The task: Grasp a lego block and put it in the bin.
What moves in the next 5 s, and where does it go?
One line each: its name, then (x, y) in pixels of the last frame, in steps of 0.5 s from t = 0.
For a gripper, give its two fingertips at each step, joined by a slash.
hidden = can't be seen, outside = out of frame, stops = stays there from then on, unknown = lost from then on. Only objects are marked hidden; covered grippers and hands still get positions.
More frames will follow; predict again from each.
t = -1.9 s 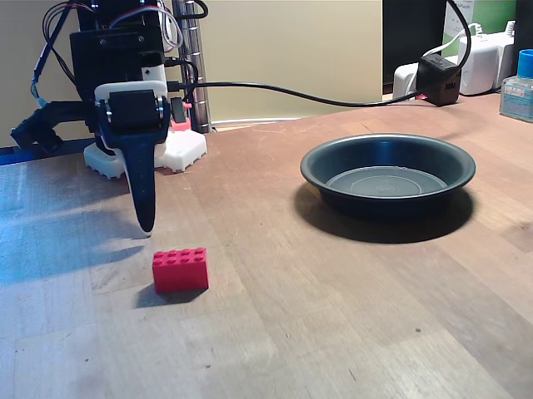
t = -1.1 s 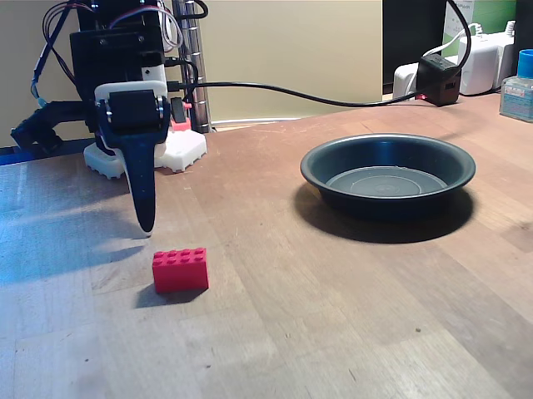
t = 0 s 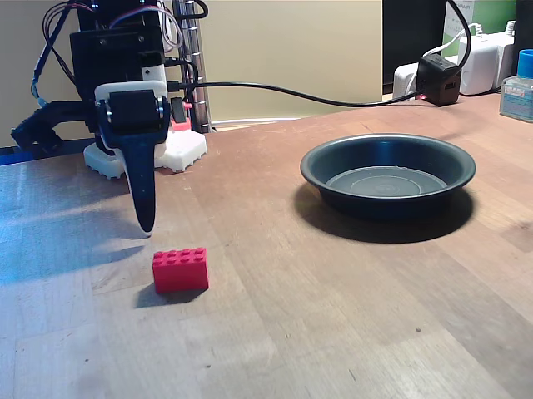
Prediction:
red lego block: (180, 270) (180, 270) (180, 270) (180, 270) (180, 270) (180, 270) (181, 269) (178, 260) (177, 226) (227, 179) (294, 150)
black and white gripper: (147, 230)/(147, 234) (147, 229)/(147, 231) (149, 185)/(146, 178) (162, 213)/(151, 190) (178, 238)/(161, 208) (189, 267)/(169, 231) (189, 284)/(172, 249) (182, 275)/(173, 253) (179, 237)/(171, 222) (229, 189)/(220, 175) (295, 159)/(288, 147)

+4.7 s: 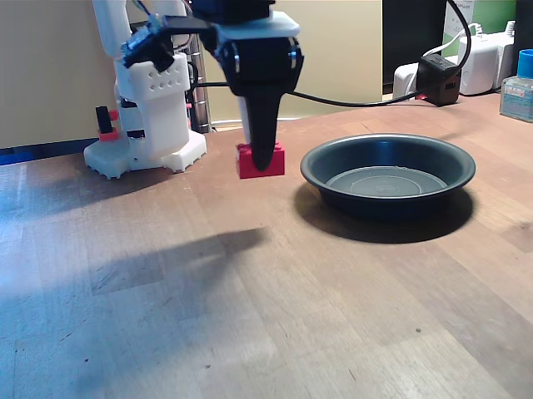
red lego block: (260, 160) (317, 144) (362, 141) (385, 160) (391, 184) stops
black and white gripper: (261, 170)/(253, 156) (317, 152)/(311, 140) (362, 148)/(357, 137) (384, 164)/(380, 151) (380, 163)/(374, 145) (334, 127)/(327, 118) (218, 144)/(211, 137) (149, 198)/(144, 191) (142, 225)/(139, 220) (141, 231)/(141, 232) (138, 232)/(138, 236)

